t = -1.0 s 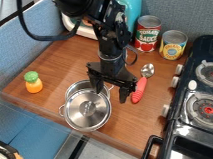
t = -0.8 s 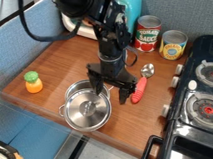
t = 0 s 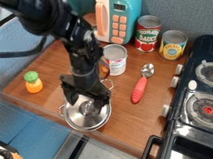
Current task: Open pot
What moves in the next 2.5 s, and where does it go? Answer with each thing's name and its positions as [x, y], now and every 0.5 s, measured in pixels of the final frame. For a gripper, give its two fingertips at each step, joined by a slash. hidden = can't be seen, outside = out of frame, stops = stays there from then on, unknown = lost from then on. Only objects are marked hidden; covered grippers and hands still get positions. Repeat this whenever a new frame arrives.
round steel pot lid: [88, 110] [88, 107] [88, 107] [102, 110] [116, 114] [130, 118]
black robot gripper: [72, 105]/[97, 114] [77, 108]/[95, 115] [84, 111]/[89, 113] [97, 114]/[103, 116] [111, 118]/[117, 119] [125, 121]/[131, 123]

